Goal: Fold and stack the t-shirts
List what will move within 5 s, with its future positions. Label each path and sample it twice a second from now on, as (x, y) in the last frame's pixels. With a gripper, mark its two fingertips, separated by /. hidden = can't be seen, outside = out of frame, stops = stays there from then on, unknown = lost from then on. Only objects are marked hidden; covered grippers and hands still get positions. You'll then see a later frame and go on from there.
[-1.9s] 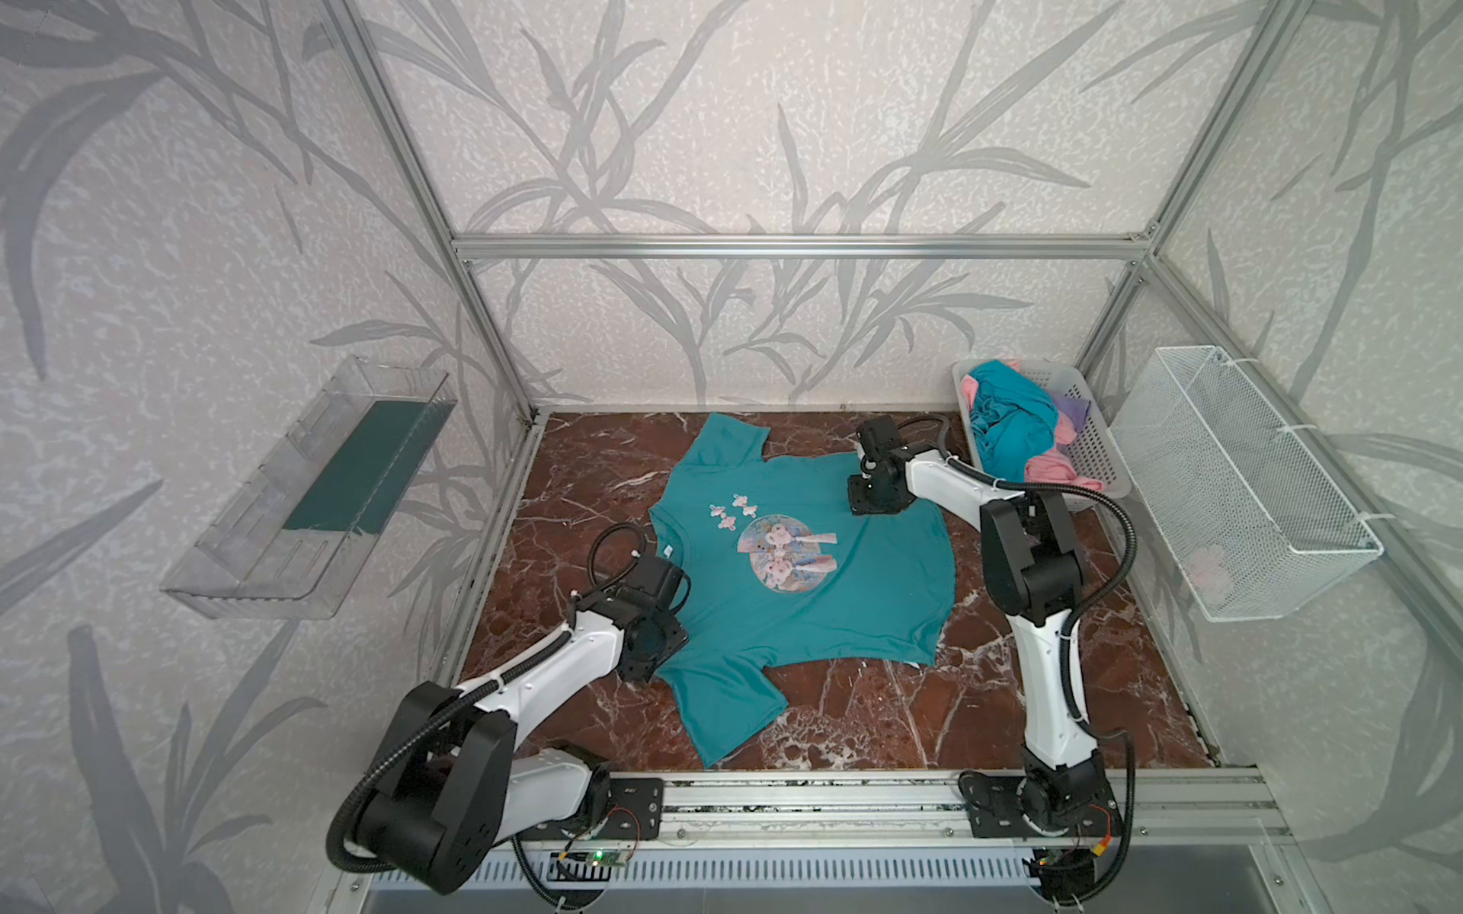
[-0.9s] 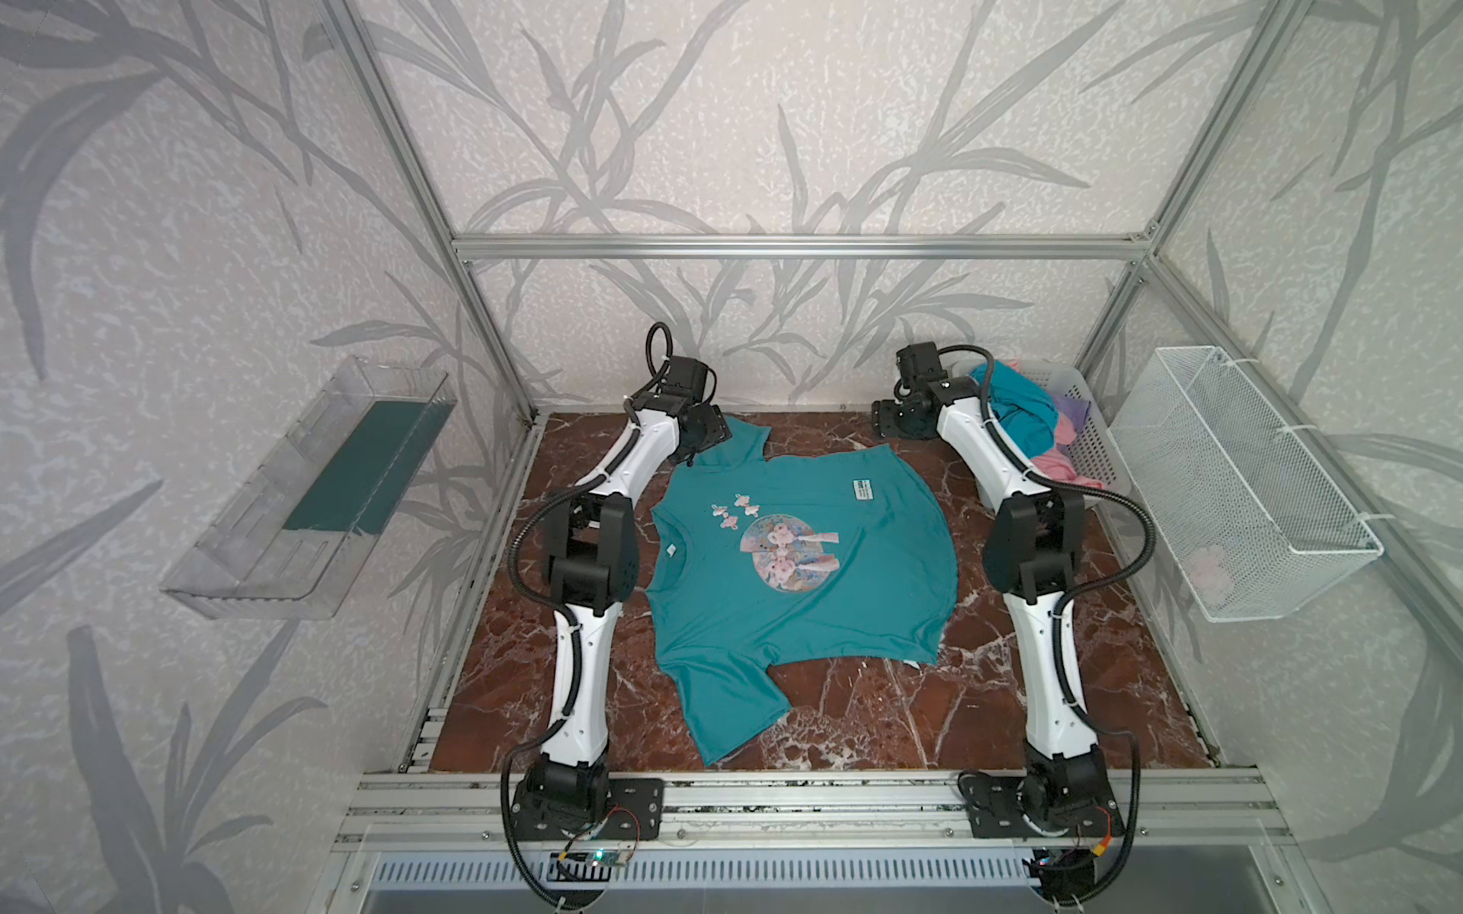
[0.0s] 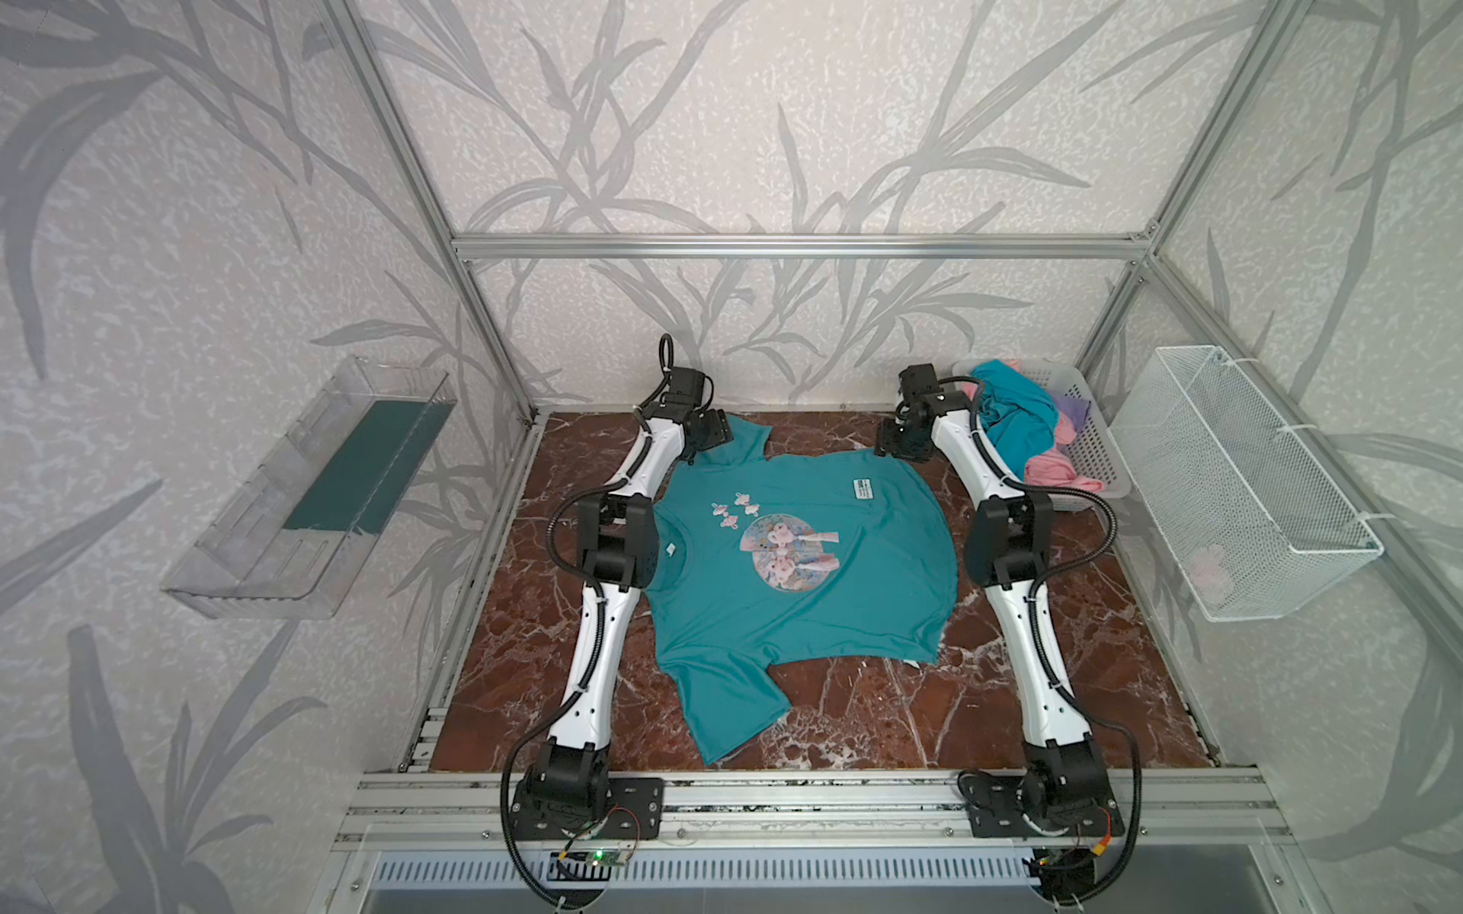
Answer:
robot's left gripper: (694, 443)/(726, 431) (710, 439)/(711, 439) (694, 426)/(694, 426) (694, 438)/(694, 438) (683, 491)/(683, 491) (694, 538)/(694, 538) (683, 561)/(693, 557) (711, 493)/(737, 486) (718, 499)/(751, 491) (685, 514)/(718, 506) (663, 520)/(694, 507)
robot's right gripper: (875, 450)/(901, 455) (878, 449)/(881, 450) (888, 450)/(890, 450) (897, 442)/(898, 442) (908, 478)/(910, 478) (912, 502)/(914, 502) (921, 512)/(939, 516) (887, 488)/(899, 489) (906, 537)/(917, 538) (889, 501)/(902, 501) (762, 498)/(776, 495)

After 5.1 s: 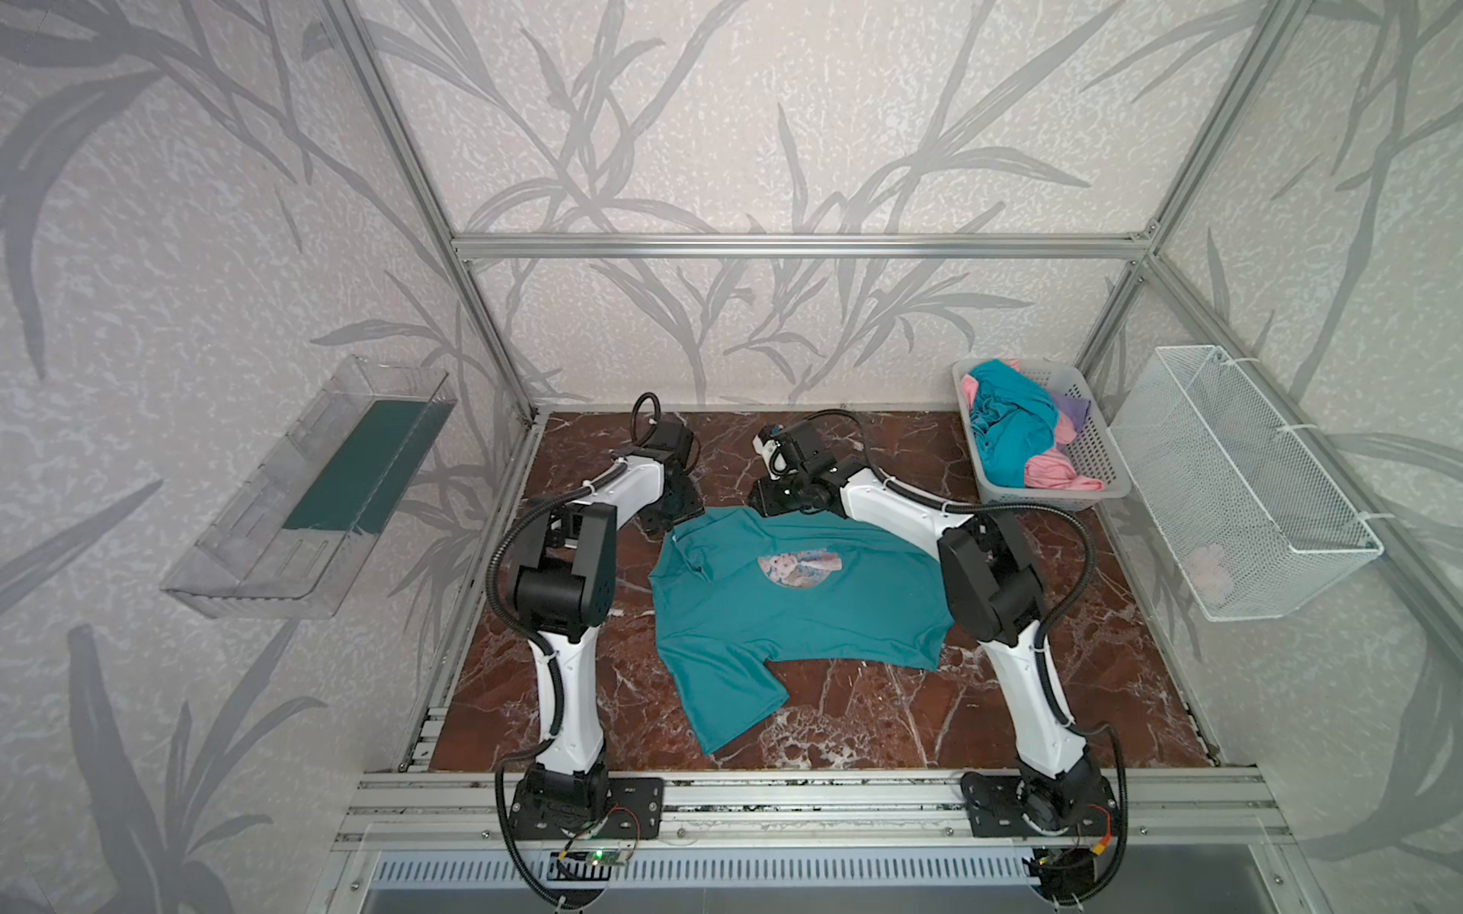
robot's left gripper: (662, 525)/(691, 513) (658, 526)/(682, 514) (655, 524)/(677, 513) (654, 524)/(676, 512) (644, 542)/(666, 530) (676, 541)/(689, 534) (677, 546)/(681, 543) (672, 539)/(676, 537) (660, 534)/(665, 531) (686, 536)/(694, 531) (661, 549)/(668, 545)
robot's right gripper: (747, 501)/(761, 498) (731, 525)/(732, 524) (766, 552)/(767, 552) (779, 627)/(782, 625) (788, 606)/(809, 594) (740, 576)/(756, 565) (745, 573)/(746, 572) (739, 636)/(746, 627) (766, 628)/(772, 621) (849, 546)/(854, 545) (884, 529)/(891, 531)

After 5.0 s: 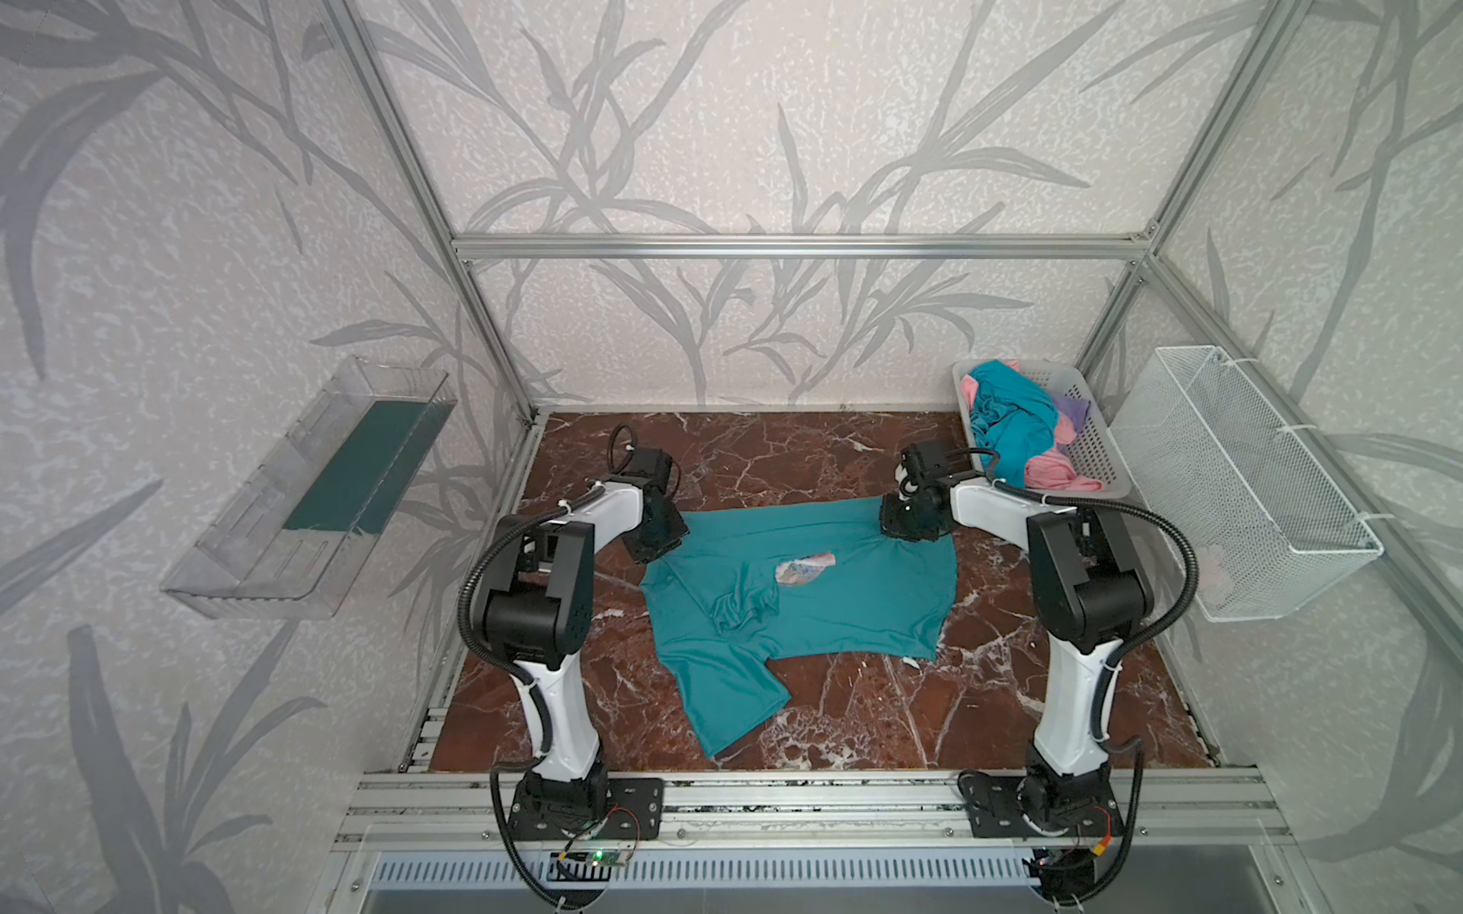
robot's left gripper: (663, 550)/(669, 546) (666, 537)/(679, 530) (681, 584)/(694, 577) (679, 582)/(692, 575) (677, 582)/(689, 575) (668, 583)/(683, 575) (679, 668)/(710, 661) (707, 725)/(746, 724) (711, 719)/(746, 717) (702, 740)/(737, 738) (712, 726)/(712, 726)
robot's right gripper: (885, 529)/(892, 530) (841, 537)/(849, 537) (770, 591)/(786, 585) (765, 604)/(778, 597) (801, 605)/(806, 603) (819, 600)/(838, 593) (927, 644)/(961, 649) (917, 651)/(952, 664) (918, 651)/(951, 663) (917, 648)/(945, 660) (926, 652)/(927, 652)

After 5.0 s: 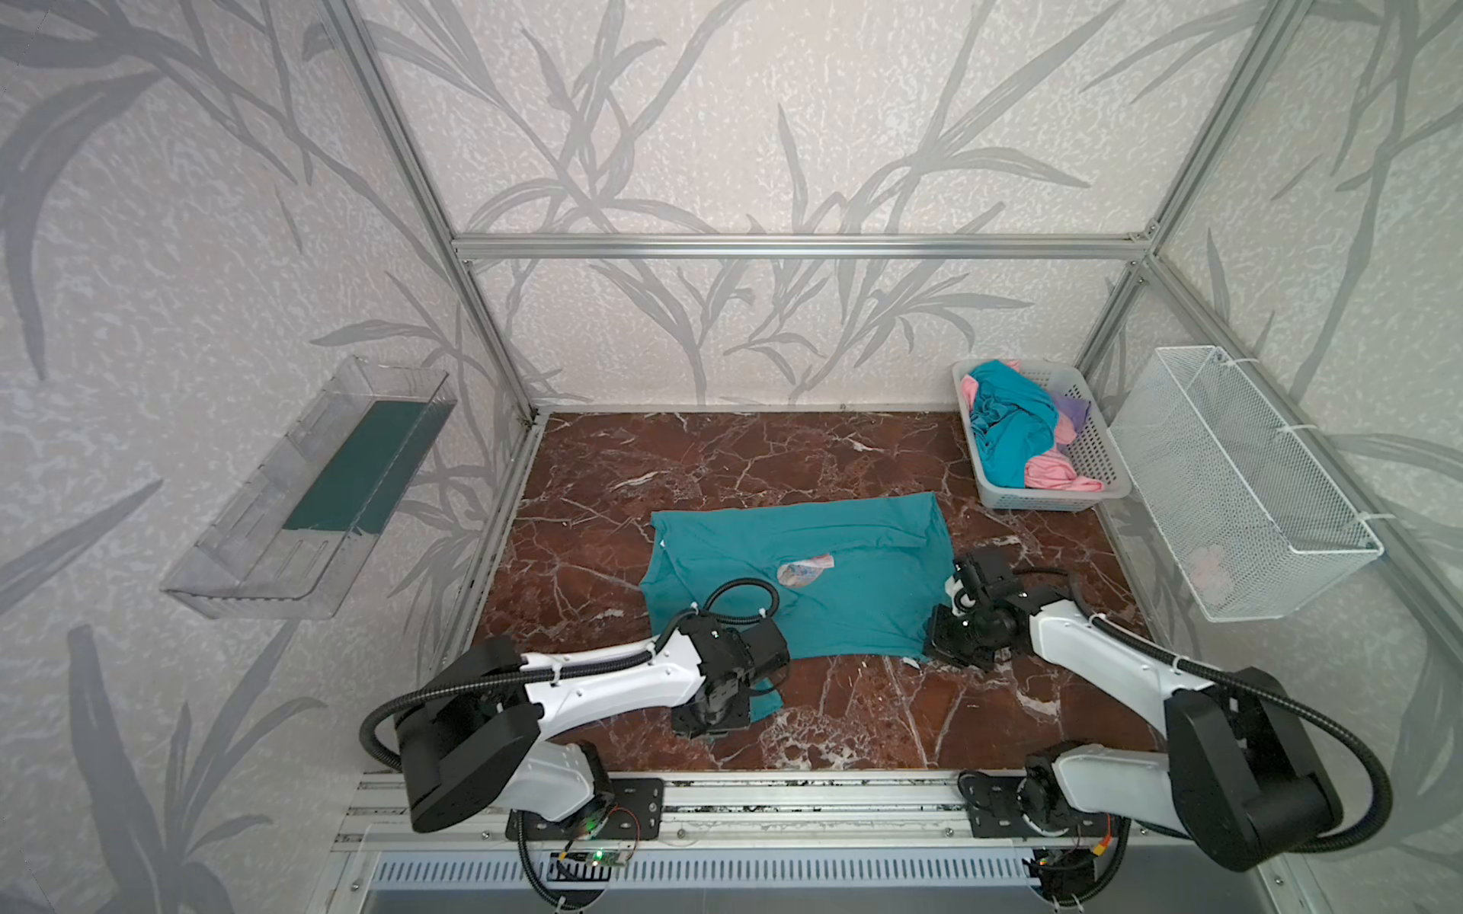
teal printed t-shirt: (791, 594) (798, 578) (800, 562) stops
robot's left gripper: (712, 726)/(712, 726) (710, 615)/(710, 615) (707, 548)/(707, 548) (718, 539)/(718, 539) (717, 518)/(717, 518) (692, 485)/(719, 481) (660, 525)/(688, 521) (649, 548)/(676, 543) (644, 555)/(671, 548) (635, 566)/(664, 556) (651, 608)/(679, 597)
robot's right gripper: (926, 652)/(927, 652) (930, 636)/(931, 637) (927, 589)/(929, 590) (930, 566)/(931, 567) (919, 561)/(935, 571) (912, 538)/(938, 549) (808, 534)/(837, 529) (731, 563)/(757, 545) (773, 505)/(798, 497) (800, 522)/(825, 519) (770, 568)/(793, 559)

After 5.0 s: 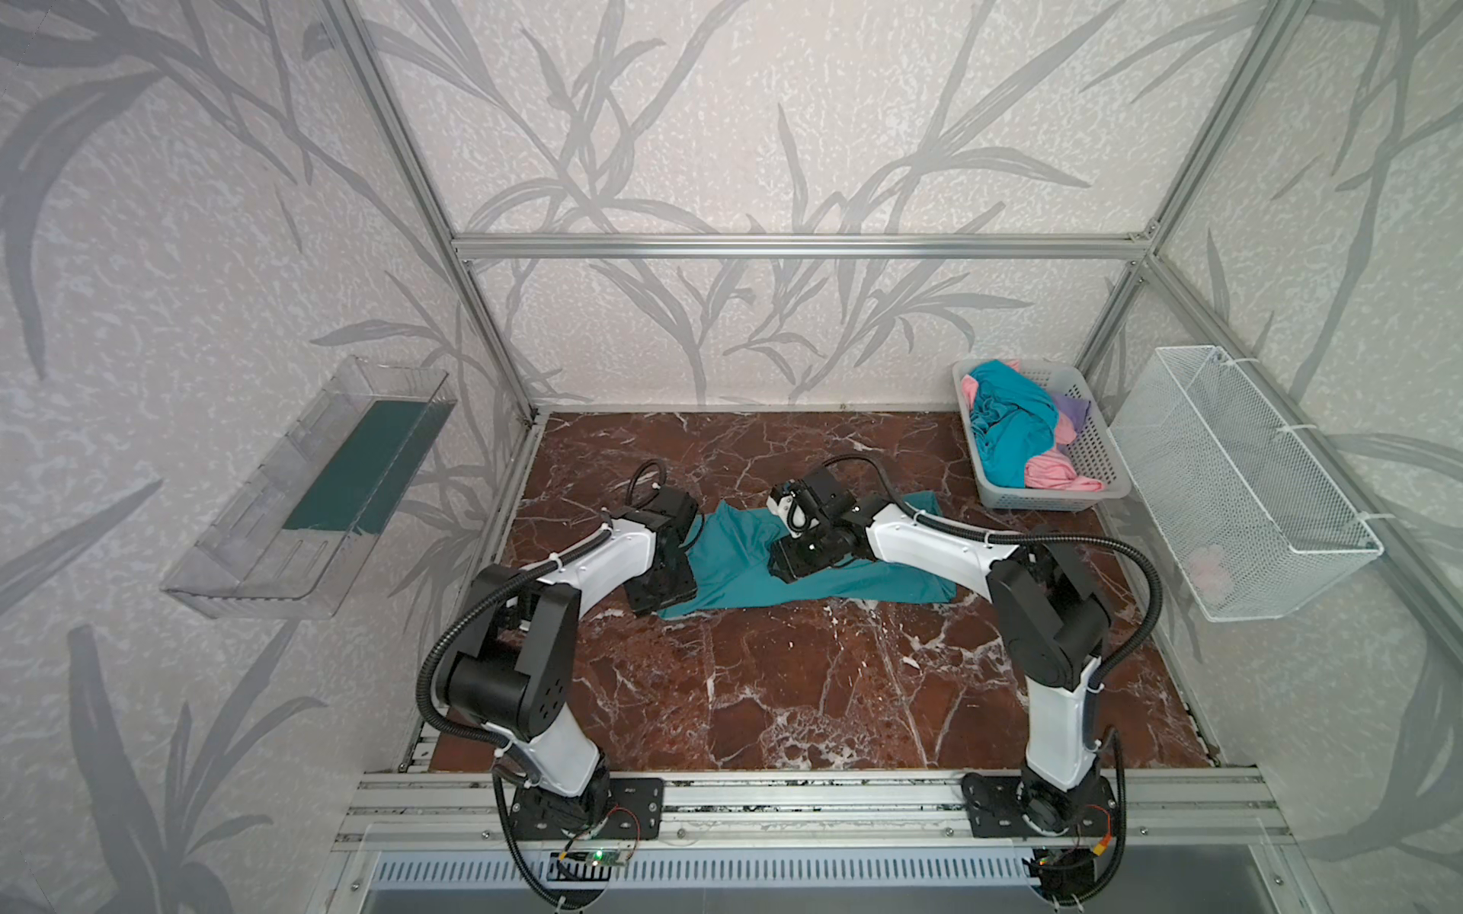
teal printed t-shirt: (802, 558) (801, 559) (793, 569) (795, 576) (795, 578) (794, 576) (792, 574) (795, 569) (783, 599) (773, 609) (771, 606)
robot's left gripper: (651, 609)/(679, 599) (652, 604)/(652, 604) (629, 611)/(629, 611) (631, 572)/(650, 564) (679, 575)/(700, 568) (669, 600)/(689, 592) (658, 585)/(678, 578) (673, 548)/(693, 542) (693, 499)/(711, 494) (719, 467)/(737, 460) (692, 468)/(715, 460)
robot's right gripper: (770, 569)/(793, 560) (797, 598)/(820, 589) (816, 611)/(839, 602) (803, 593)/(827, 583) (763, 565)/(777, 561) (785, 545)/(786, 545) (809, 543)/(829, 540) (870, 590)/(891, 584) (805, 649)/(820, 634) (725, 646)/(741, 626) (770, 685)/(790, 662)

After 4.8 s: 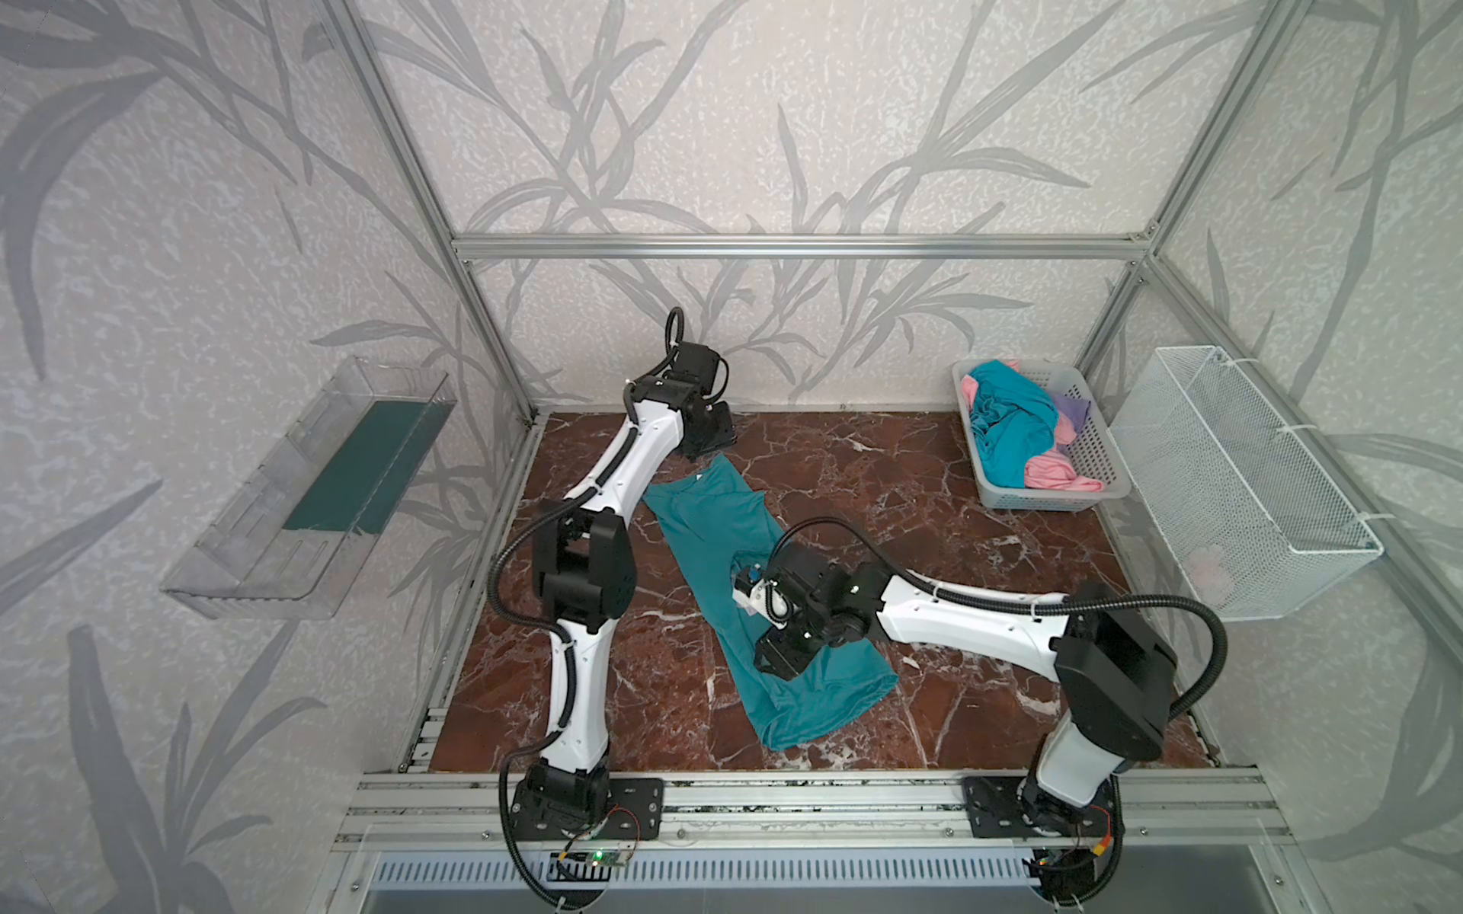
robot's left gripper: (708, 444)/(729, 437) (678, 558)/(701, 549) (686, 555)/(707, 545) (691, 539)/(711, 530) (690, 536)/(710, 528) (690, 523)/(710, 515) (688, 527)/(709, 520) (689, 526)/(710, 519) (690, 520)/(710, 514) stops
robot's right gripper: (757, 668)/(775, 646) (767, 711)/(787, 686) (764, 707)/(766, 705) (735, 731)/(741, 721) (765, 719)/(782, 706) (795, 678)/(812, 662) (802, 675)/(815, 664) (777, 688)/(778, 687) (733, 703)/(733, 703) (746, 692)/(747, 691) (782, 708)/(791, 705)

